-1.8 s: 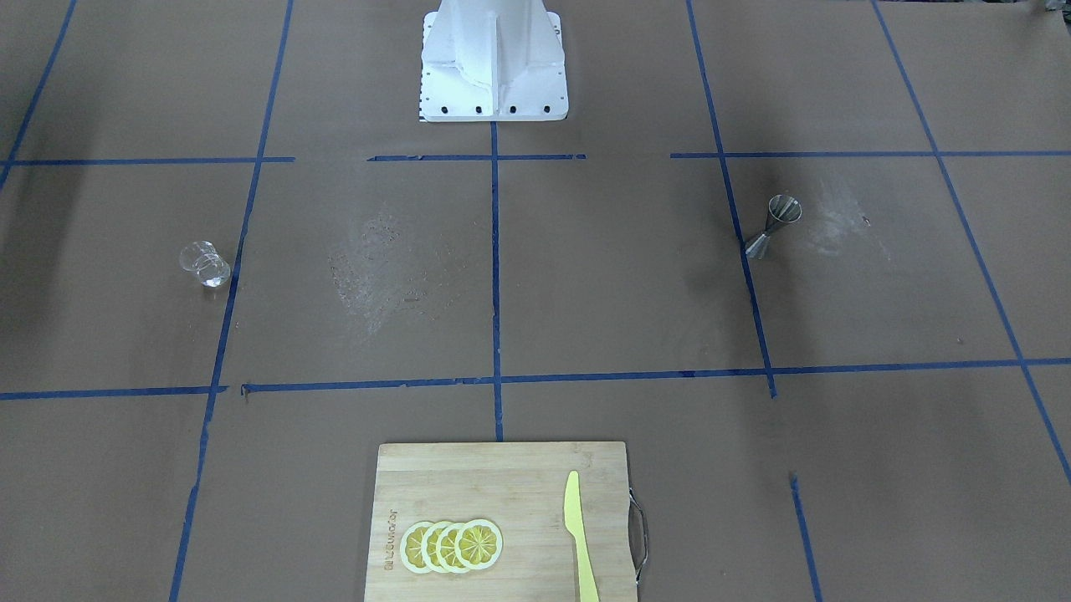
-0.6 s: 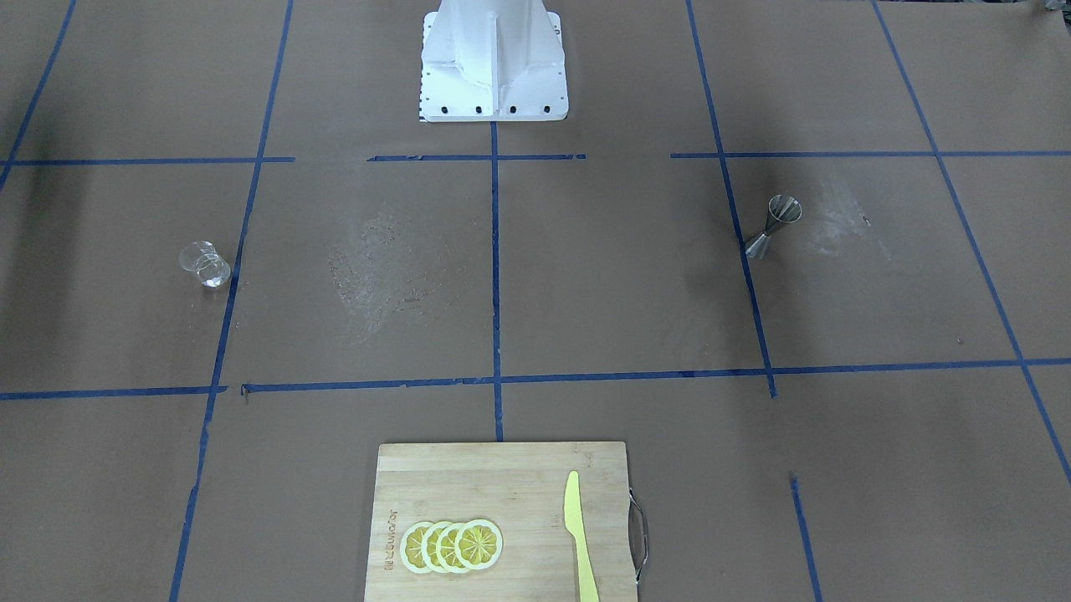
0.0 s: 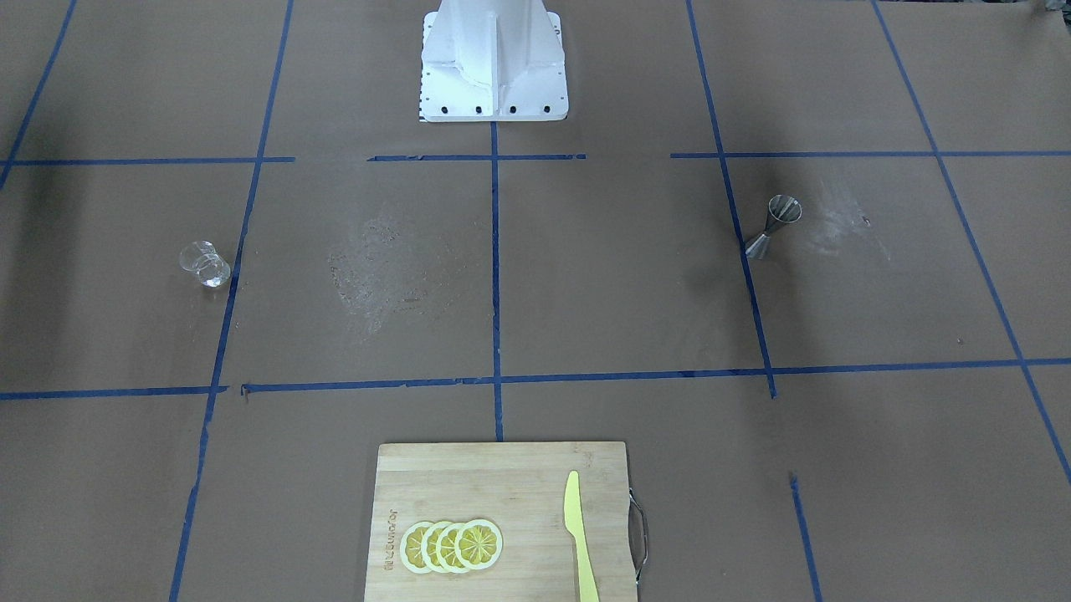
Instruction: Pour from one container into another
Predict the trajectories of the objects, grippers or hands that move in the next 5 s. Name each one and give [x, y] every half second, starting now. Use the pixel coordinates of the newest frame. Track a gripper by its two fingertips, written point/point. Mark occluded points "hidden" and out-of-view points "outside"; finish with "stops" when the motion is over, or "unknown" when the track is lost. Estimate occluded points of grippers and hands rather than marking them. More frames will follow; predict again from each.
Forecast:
robot's left gripper: outside outside outside outside/[1008, 241] [987, 234]/[919, 202] [912, 226]/[849, 196] [851, 218]/[790, 197] [833, 211]/[776, 195] [821, 214]/[765, 199] [808, 222]/[753, 208] [799, 229]/[745, 216]

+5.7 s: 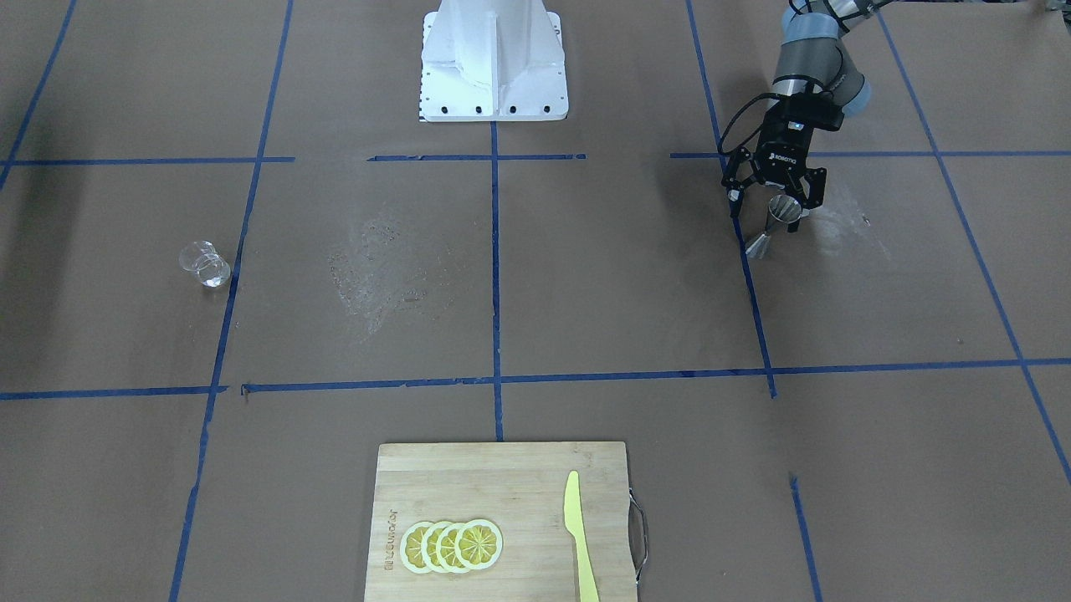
robot's left gripper: [788, 235]/[735, 221] [785, 238]/[736, 225] [792, 238]/[745, 224] [789, 239]/[748, 227] [785, 240]/[751, 230] [786, 240]/[751, 230] [780, 240]/[755, 233] [778, 240]/[756, 234] [775, 239]/[763, 236] [778, 236]/[766, 233] [785, 224]/[772, 220]

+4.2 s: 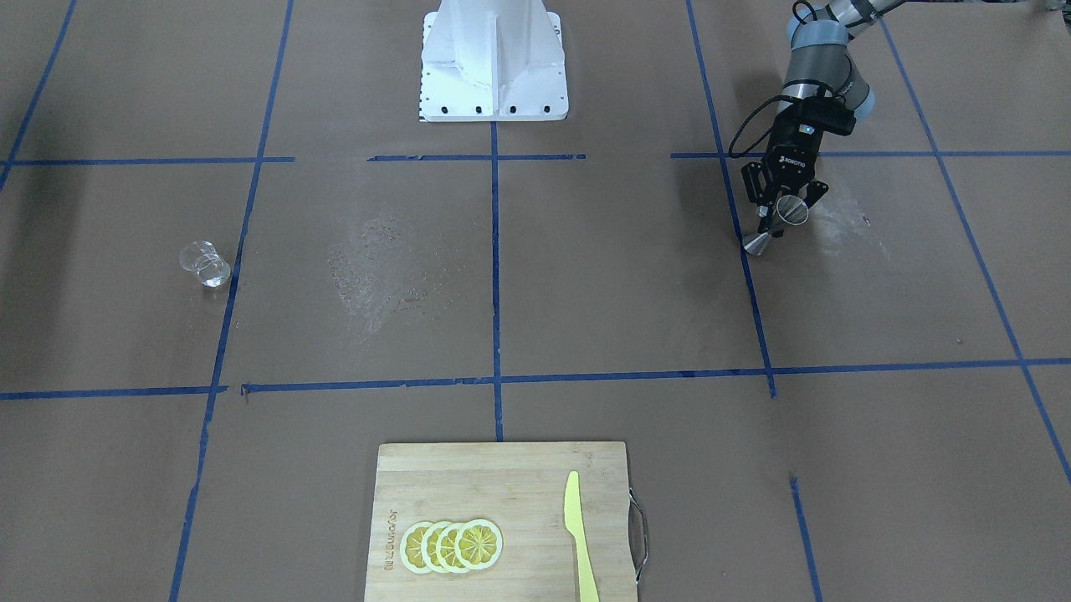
steel jigger: [778, 224] [781, 217] [783, 211] [762, 210] [672, 221] [582, 232] [505, 232] [494, 234] [490, 237] [493, 239] [499, 241]
robot's left gripper: [775, 238]/[764, 235] [780, 234]/[768, 230] [783, 222]/[770, 218] [777, 224]/[765, 217] [695, 233]/[687, 223] [583, 251]/[579, 239] [503, 252]/[500, 240] [484, 252]/[480, 240] [488, 256]/[484, 244] [495, 260]/[491, 248] [499, 261]/[494, 249]
robot's right gripper: outside outside outside outside outside outside outside outside [42, 246]/outside [131, 256]/[67, 256] [202, 248]/[140, 248]

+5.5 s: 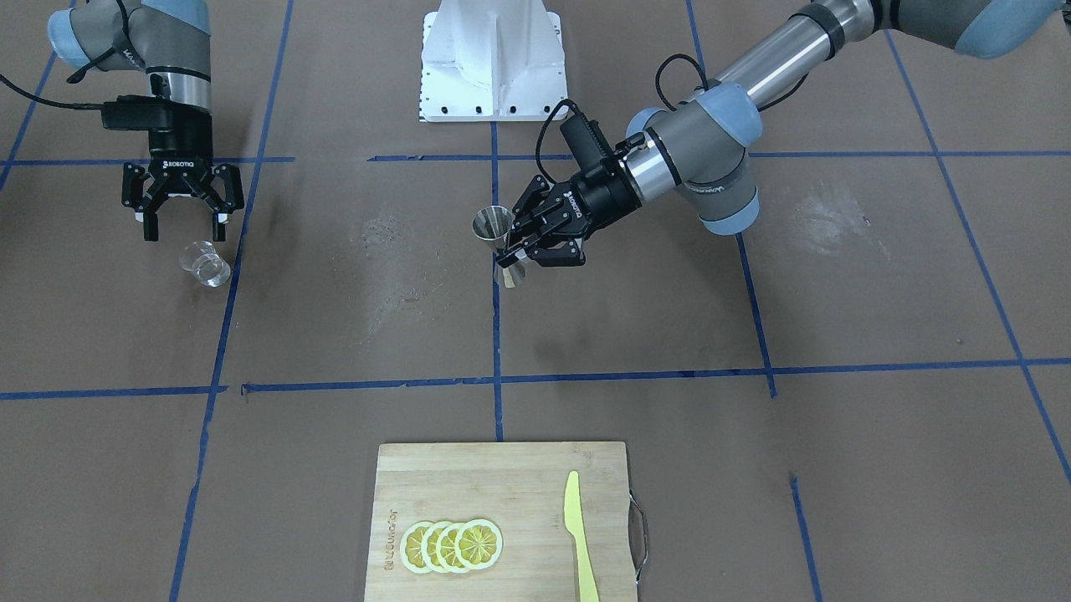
small clear glass cup: [206, 264] [206, 264] [205, 264] [204, 263] [202, 263] [201, 263] [202, 262] [209, 256] [215, 251] [238, 250] [286, 255]
robot's right gripper: [216, 246]/[154, 244] [229, 255]/[167, 253] [236, 267]/[175, 264] [232, 271]/[171, 267] [224, 278]/[169, 273] [219, 281]/[173, 278] [223, 282]/[179, 279] [217, 283]/[185, 281] [226, 277]/[192, 275] [249, 268]/[213, 269] [306, 277]/[269, 281]

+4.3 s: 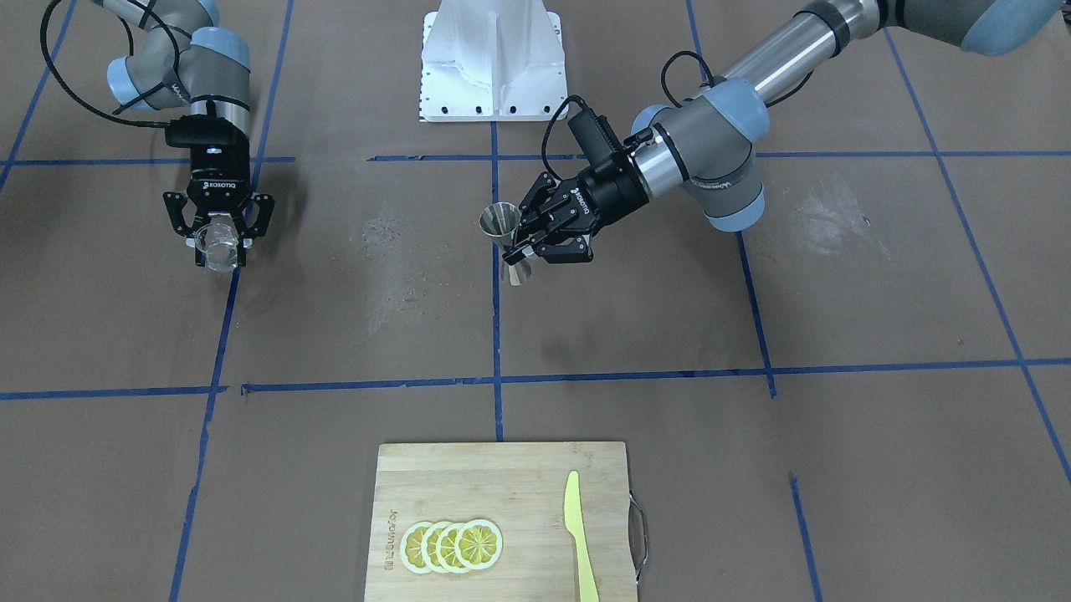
small clear glass cup: [219, 247] [267, 253] [314, 258] [348, 254] [368, 242] [388, 229] [403, 219] [419, 210] [432, 206] stops
robot's right gripper: [238, 270]/[202, 269] [285, 273]/[249, 276] [334, 287]/[297, 291] [387, 267]/[347, 273] [404, 260]/[364, 263] [404, 258]/[365, 261] [408, 254]/[370, 256] [431, 240]/[396, 241] [440, 237]/[406, 237] stops

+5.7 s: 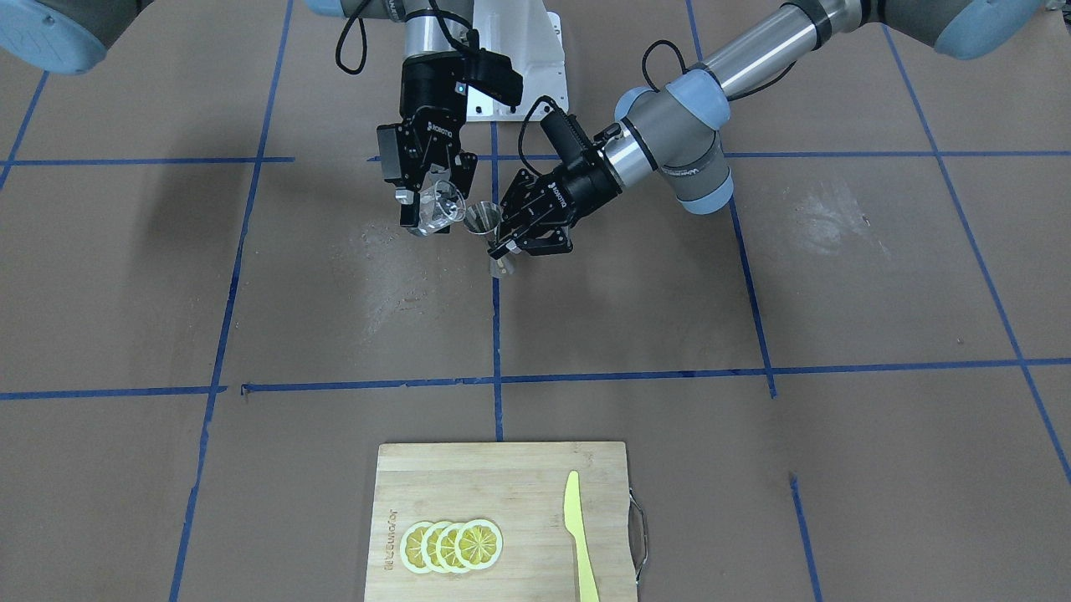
small clear glass cup: [438, 207] [444, 206] [450, 205] [452, 204] [449, 204] [447, 204] [446, 204] [445, 204] [443, 201] [432, 198] [422, 194]
robot's right gripper: [437, 242]/[409, 237] [447, 239]/[422, 234] [447, 238]/[425, 232] [445, 238]/[424, 231] [443, 237]/[425, 231] [443, 237]/[425, 230] [442, 237]/[425, 230] [442, 237]/[425, 230] [442, 234]/[424, 227] [443, 221]/[418, 214] [431, 221]/[399, 217]

